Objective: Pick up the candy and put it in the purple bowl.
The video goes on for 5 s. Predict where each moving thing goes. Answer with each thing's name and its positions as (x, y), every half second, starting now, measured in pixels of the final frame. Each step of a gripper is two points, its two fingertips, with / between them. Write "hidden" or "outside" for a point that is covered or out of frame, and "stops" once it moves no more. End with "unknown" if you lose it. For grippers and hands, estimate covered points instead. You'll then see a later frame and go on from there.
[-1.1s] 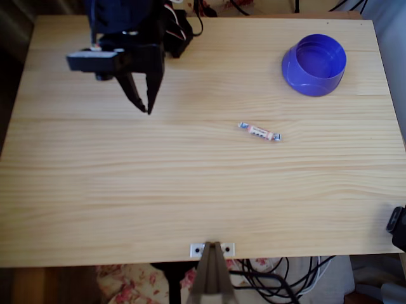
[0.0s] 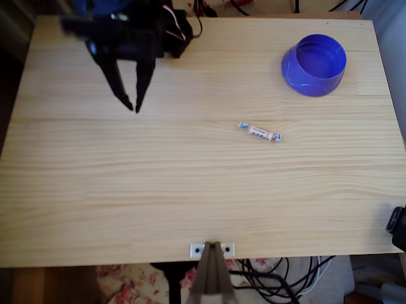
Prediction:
wrapped candy: (259, 132) (259, 132) (259, 132) (259, 132) (259, 132) (259, 132) (259, 132) (259, 132) (261, 130) (266, 124) (298, 100)
gripper: (136, 112)/(136, 112) (165, 107)/(165, 107) (190, 110)/(190, 110) (222, 102)/(222, 102) (241, 105)/(241, 105) (256, 123)/(249, 135) (269, 123)/(260, 137) (263, 128)/(254, 141) (266, 126)/(257, 138) (265, 127)/(262, 130) (304, 102)/(301, 108)

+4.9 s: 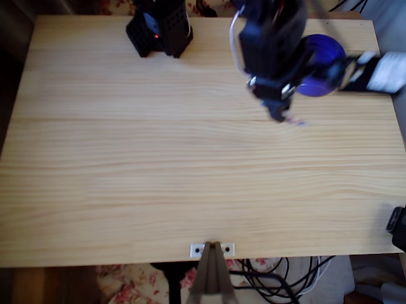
wrapped candy: (282, 116) (361, 38) (345, 44) (330, 51) (320, 67) stops
gripper: (285, 116)/(282, 120) (364, 37)/(363, 43) (347, 39)/(347, 44) (338, 45)/(338, 54) (336, 51)/(336, 55) (289, 127)/(289, 127) (153, 168)/(153, 168) (140, 129)/(140, 129) (142, 124)/(141, 124) stops

